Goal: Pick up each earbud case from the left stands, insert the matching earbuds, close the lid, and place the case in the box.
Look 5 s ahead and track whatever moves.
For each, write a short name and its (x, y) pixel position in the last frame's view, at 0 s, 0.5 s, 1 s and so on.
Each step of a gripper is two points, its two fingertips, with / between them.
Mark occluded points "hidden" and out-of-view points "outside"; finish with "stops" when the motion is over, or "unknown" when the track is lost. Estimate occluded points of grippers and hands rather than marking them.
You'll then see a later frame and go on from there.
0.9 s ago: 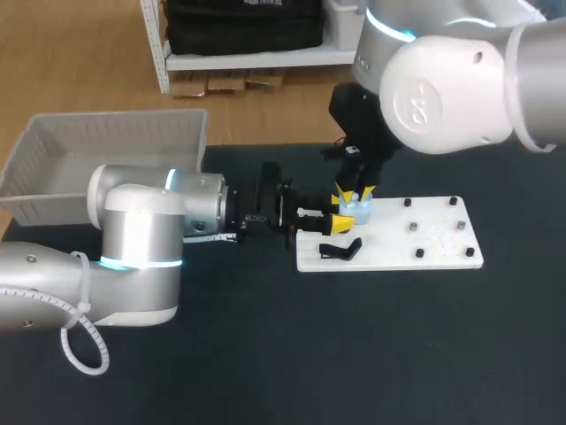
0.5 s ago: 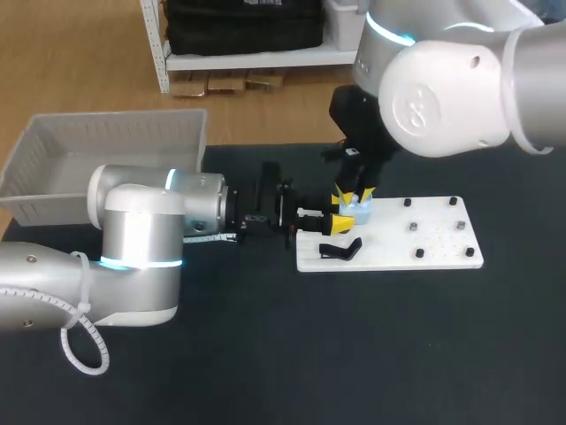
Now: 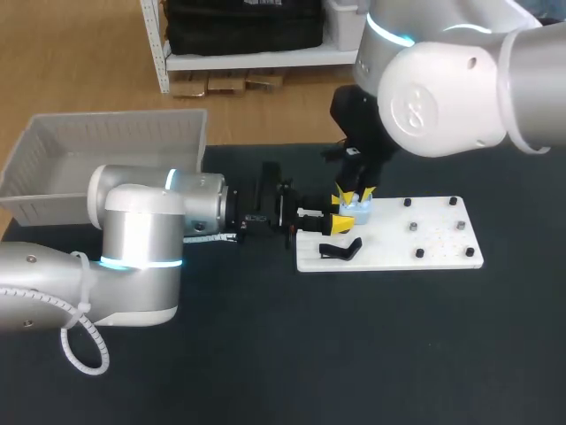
robot's right gripper: (350, 203)/(358, 201) (350, 203)/(358, 201) (350, 205)/(358, 203) (342, 207)/(360, 203) (342, 201)/(366, 197) (362, 193)/(387, 190) (371, 201)/(395, 199) (361, 205)/(387, 202) (357, 204)/(394, 200) (356, 198)/(396, 194) (353, 179)/(399, 178)

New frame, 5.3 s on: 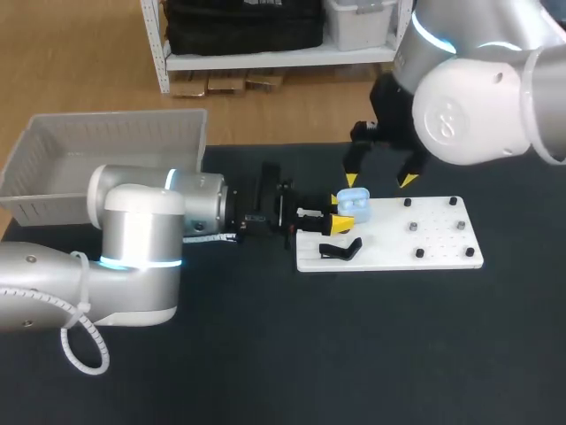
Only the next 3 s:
light blue earbud case: (353, 206) (338, 197) (322, 187) (307, 178) (244, 162) (182, 147) (144, 137)
robot's left gripper: (351, 210)/(352, 220) (351, 210)/(352, 221) (351, 210)/(352, 220) (302, 176)/(304, 187) (194, 156)/(199, 164) (142, 150)/(149, 155) (137, 136)/(143, 142)
robot's right gripper: (353, 184)/(400, 185) (360, 195)/(406, 197) (361, 179)/(410, 185) (382, 165)/(430, 176) stops

